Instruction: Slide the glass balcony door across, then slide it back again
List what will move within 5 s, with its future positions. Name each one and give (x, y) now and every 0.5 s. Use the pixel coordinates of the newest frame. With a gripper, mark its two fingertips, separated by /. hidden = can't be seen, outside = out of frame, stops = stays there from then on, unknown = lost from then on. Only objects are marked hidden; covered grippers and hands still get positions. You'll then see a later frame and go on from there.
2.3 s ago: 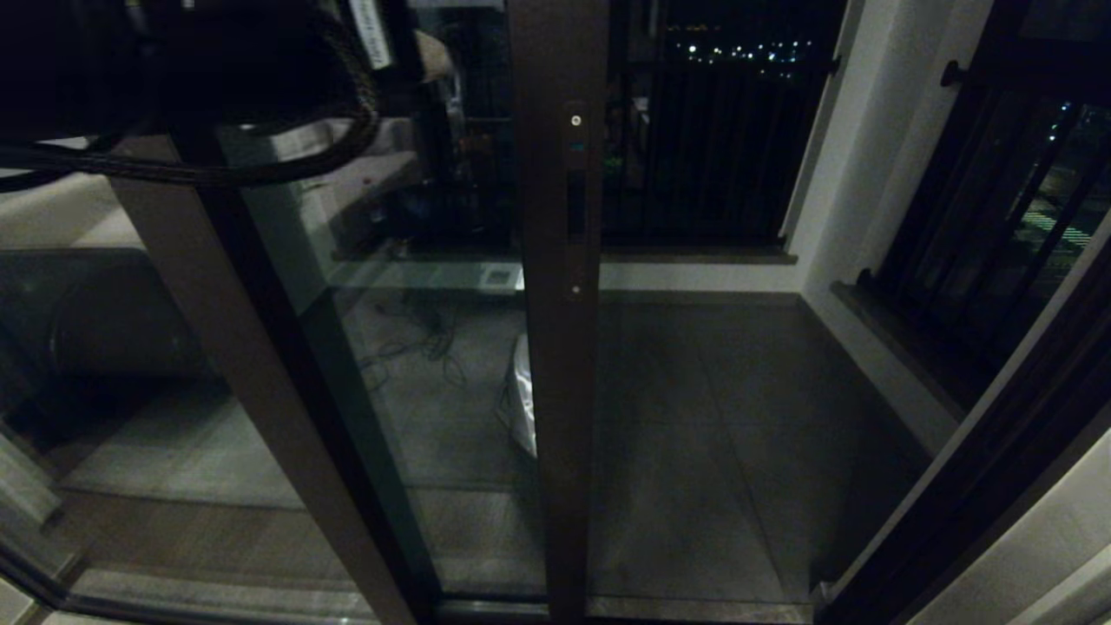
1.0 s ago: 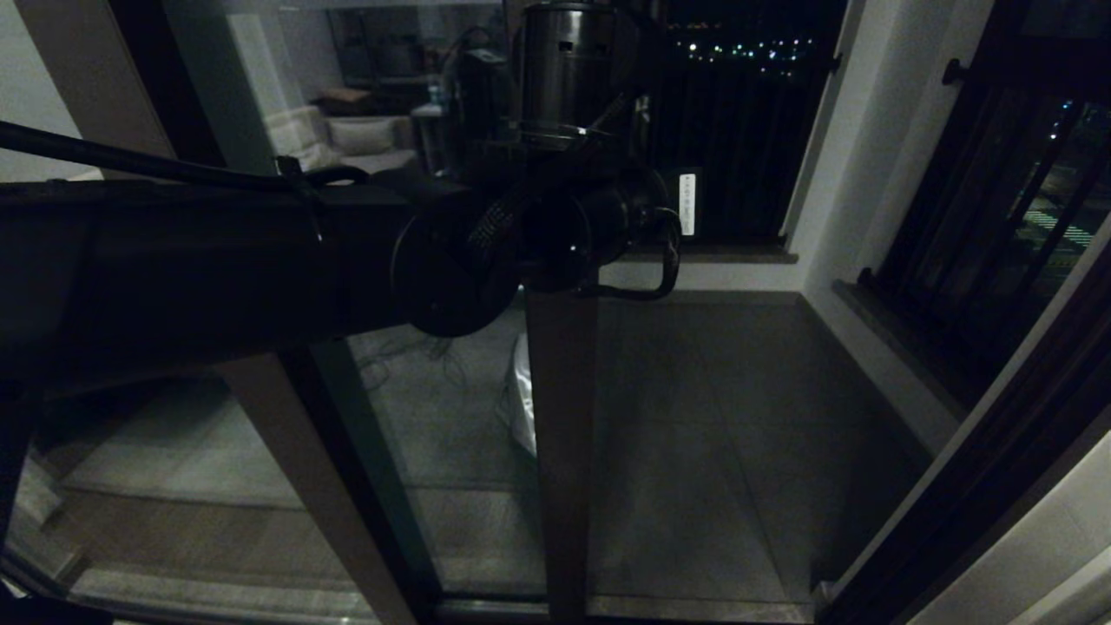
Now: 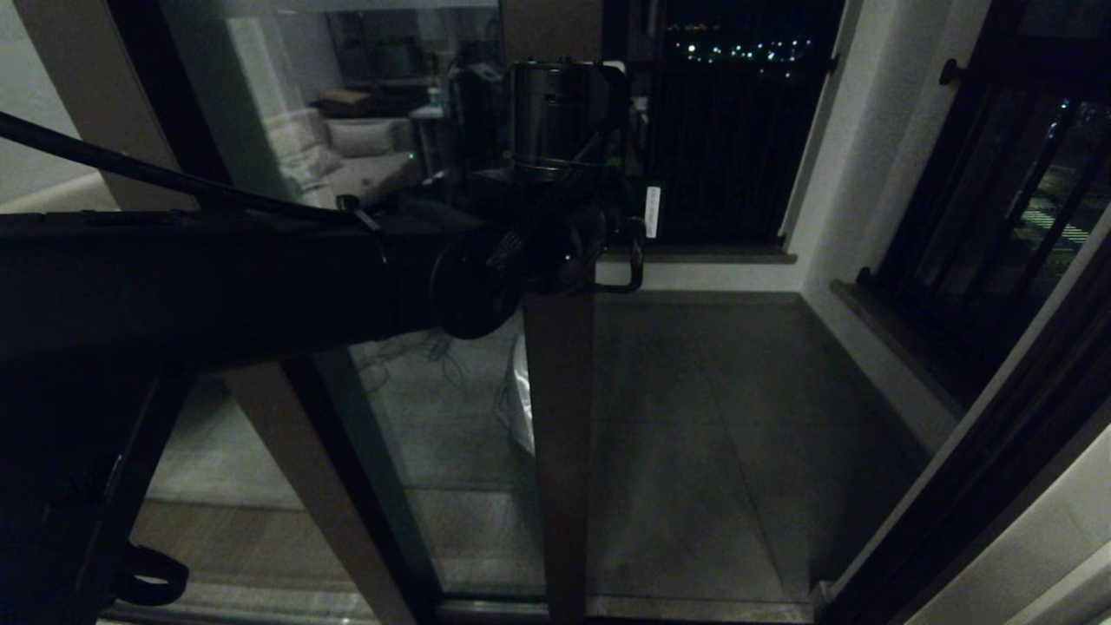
sliding glass door: (319, 312) (317, 313) (306, 314) (288, 318) (271, 321) (253, 326) (236, 331) (225, 335) (217, 337) (204, 342) (199, 343)
robot's left gripper: (609, 169)/(612, 169) (598, 166)/(601, 166) (581, 168)/(584, 168) (560, 159)/(562, 159) (533, 162)/(536, 162) (496, 170)/(499, 170) (471, 161)/(474, 161) (445, 161)/(448, 161) (416, 160)/(419, 160) (401, 159)/(404, 159) (388, 162)/(391, 161)

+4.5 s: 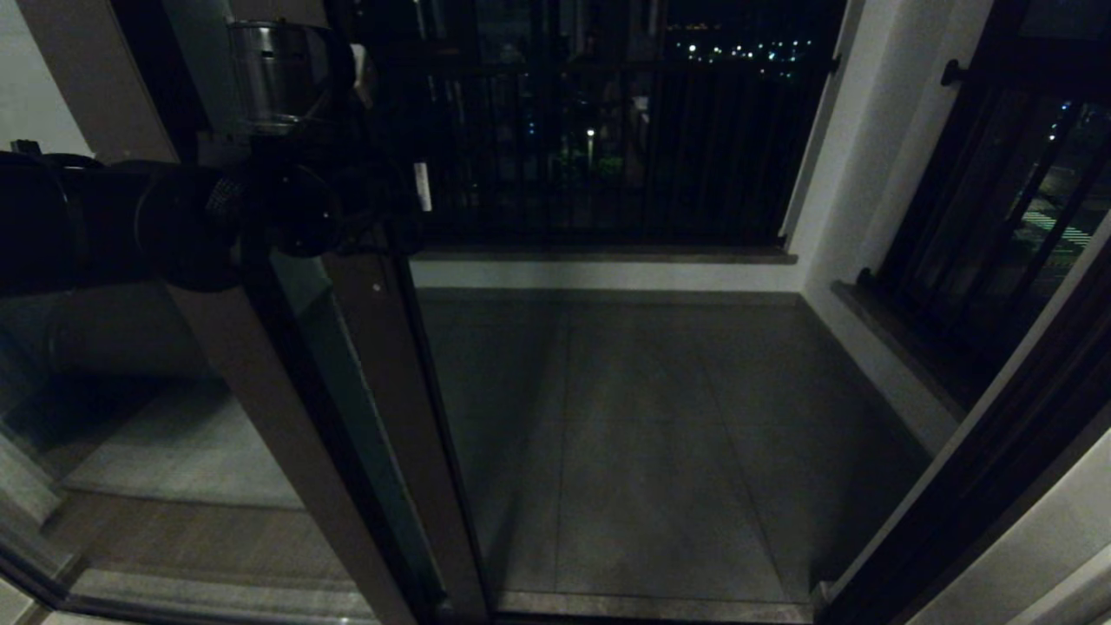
sliding glass door: (203, 342) (199, 343) (195, 344) (190, 345) (187, 347) (185, 347) (184, 347) stops
robot's left gripper: (401, 160)/(404, 160) (386, 162)/(389, 162) (372, 168)/(375, 168) (364, 168)/(367, 168) (362, 168)/(365, 168) (358, 167)/(361, 167) (349, 165)/(352, 165) (343, 167)/(346, 167) (334, 171)/(337, 171) (330, 169)/(333, 169) (352, 156)/(355, 156)

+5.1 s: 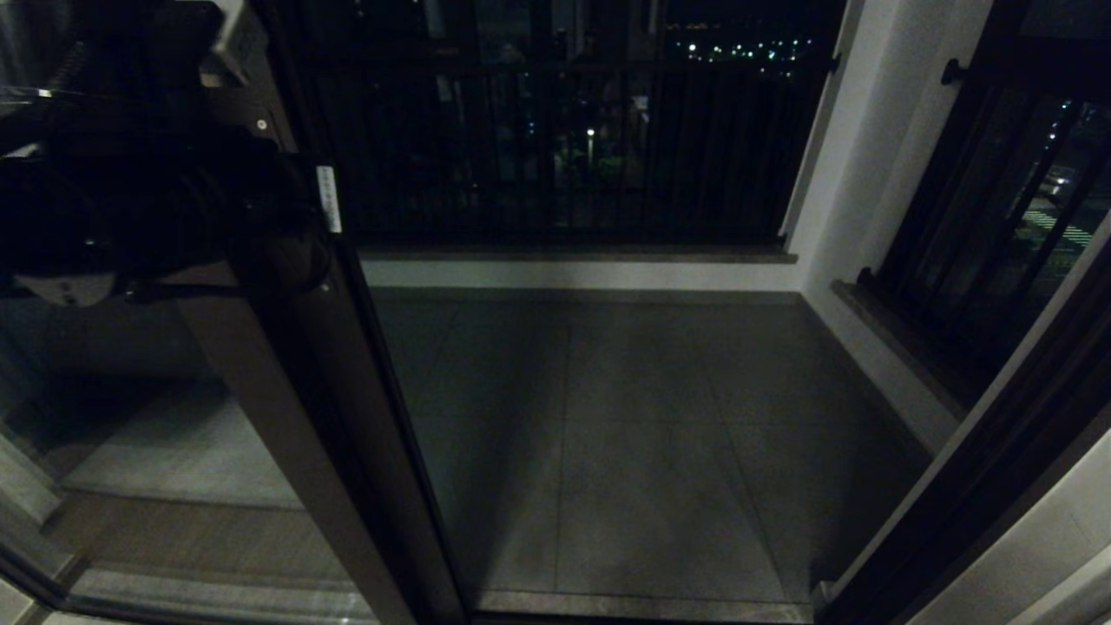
robot's left gripper: (334, 158)/(337, 158) (198, 221)/(202, 222) (165, 216)/(228, 210) (240, 188)/(317, 181) (276, 205)/(356, 203) (294, 199)/(373, 196) (306, 196)/(384, 193) (321, 197)/(395, 193) (326, 195)/(400, 192) (342, 195)/(416, 193) (356, 196)/(431, 195)

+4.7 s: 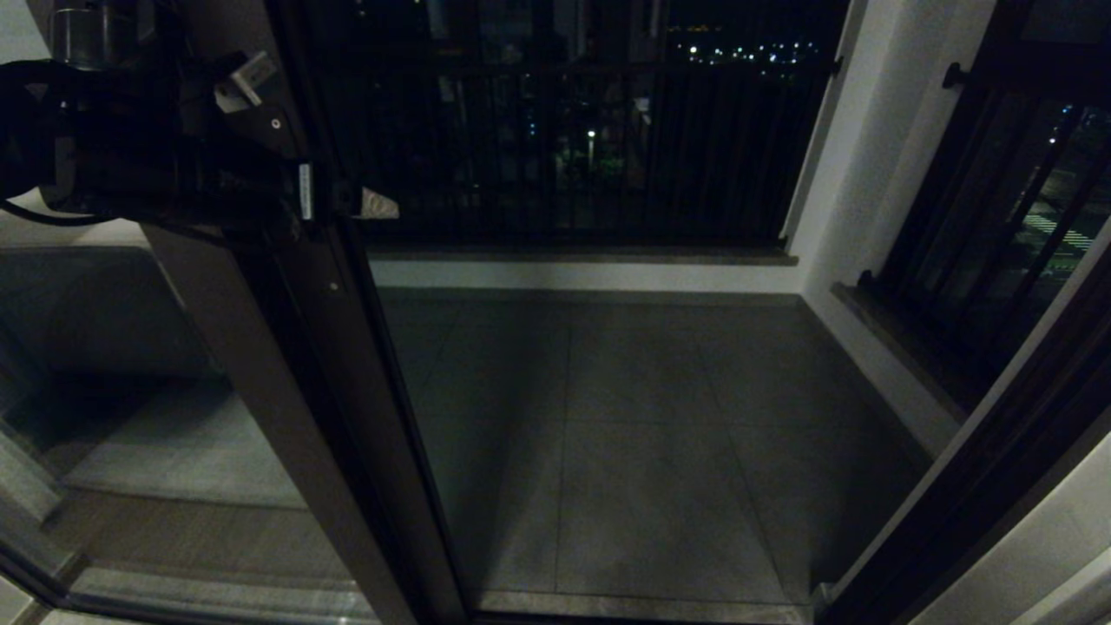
sliding glass door: (182, 349) (191, 345) (201, 342) (215, 337) (226, 334) (236, 331) (251, 327) (265, 323) (278, 320) (291, 317) (304, 315)
robot's left gripper: (348, 196)/(422, 194) (363, 196)/(438, 196) (389, 193)/(465, 194) (409, 190)/(486, 193) (436, 196)/(516, 202) (460, 190)/(542, 198) (476, 186)/(559, 196) (506, 186)/(593, 197) (532, 187)/(621, 201) (550, 189)/(642, 203) (572, 194)/(667, 211)

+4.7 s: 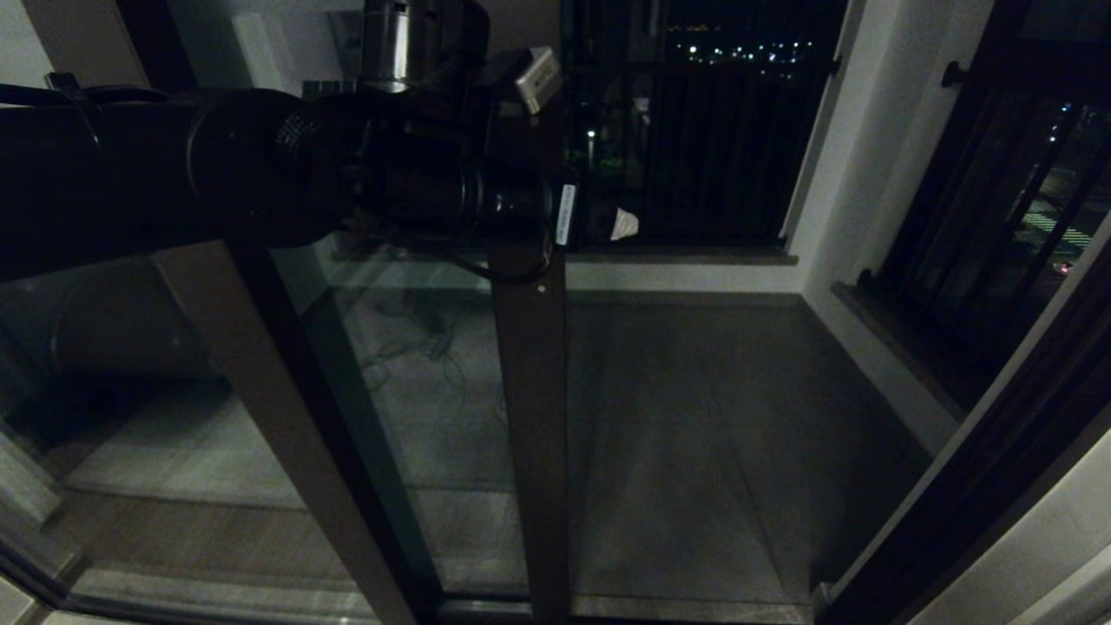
sliding glass door: (297, 316) (310, 314) (323, 312) (335, 311) (339, 310) stops
robot's left gripper: (561, 191)/(654, 206) (581, 195)/(676, 212) (605, 196)/(705, 215) (639, 209)/(744, 232) (657, 195)/(773, 216) (467, 89)/(600, 77) outside outside outside outside outside

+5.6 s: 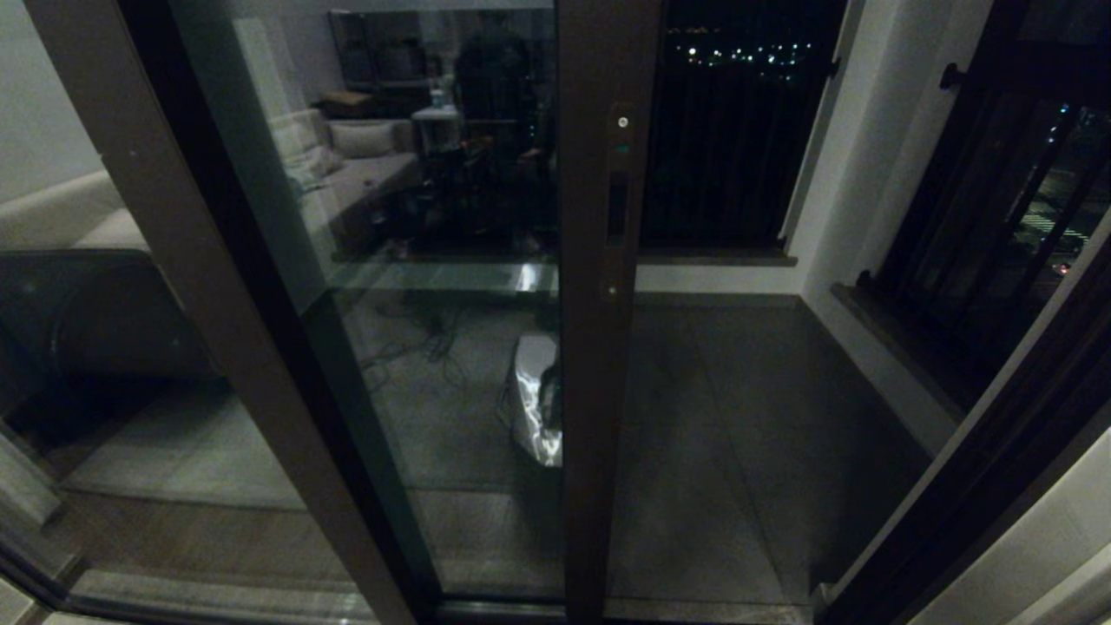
robot's right gripper: outside outside outside outside outside outside outside (915, 147)/(916, 150) (739, 230)/(744, 230) (685, 183)/(689, 183) (640, 203)/(644, 202)

